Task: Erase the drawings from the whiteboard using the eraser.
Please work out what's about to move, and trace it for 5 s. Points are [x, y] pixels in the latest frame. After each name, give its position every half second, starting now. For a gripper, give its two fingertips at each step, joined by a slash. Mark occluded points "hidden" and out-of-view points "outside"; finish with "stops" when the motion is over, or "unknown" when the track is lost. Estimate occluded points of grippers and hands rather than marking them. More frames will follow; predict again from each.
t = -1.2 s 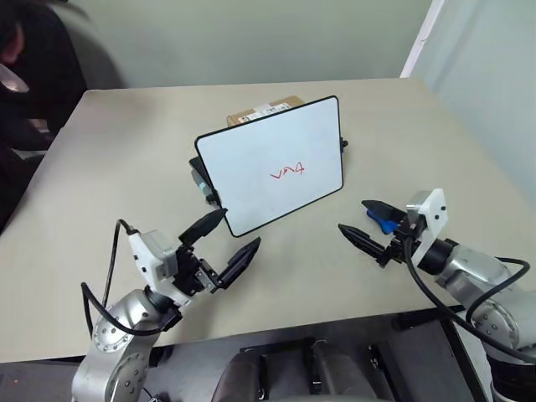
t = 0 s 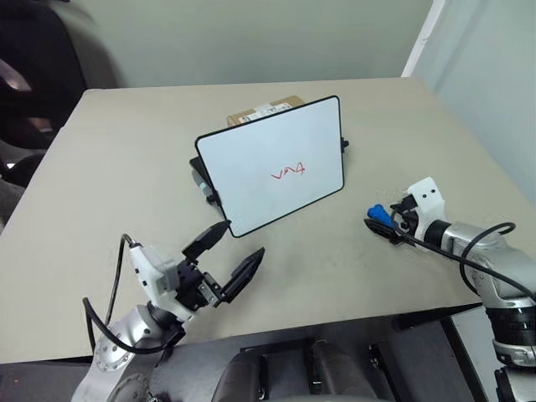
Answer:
blue whiteboard eraser: [384, 219] [382, 214] [361, 192] [323, 175] [308, 180] [307, 183] [307, 185] [310, 184] [310, 152] [309, 187] [297, 151]
left gripper: [231, 220]/[265, 247] [226, 218]/[260, 244] [214, 214]/[248, 239] [213, 216]/[247, 240] [217, 221]/[250, 245] stops
right gripper: [363, 219]/[390, 206] [371, 217]/[389, 208] [355, 196]/[367, 190] [317, 180]/[329, 173] [302, 184]/[313, 177] [301, 188]/[312, 179] [302, 190]/[313, 181] [305, 189]/[316, 180] [304, 158]/[315, 148] [304, 192]/[315, 183] [293, 157]/[304, 147]

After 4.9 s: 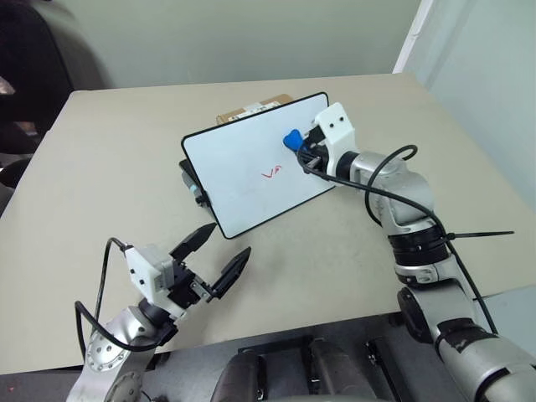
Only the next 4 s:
blue whiteboard eraser: [300, 146] [289, 158] [279, 168] [286, 181] [286, 182] [279, 178] [292, 179] [336, 183] [365, 202]
right gripper: [296, 152]/[307, 142] [285, 165]/[295, 155] [275, 173]/[285, 164] [281, 187]/[291, 177] [282, 188]/[292, 178] [275, 184]/[285, 174] [287, 185]/[297, 175] [331, 188]/[341, 179] [358, 207]/[370, 199]

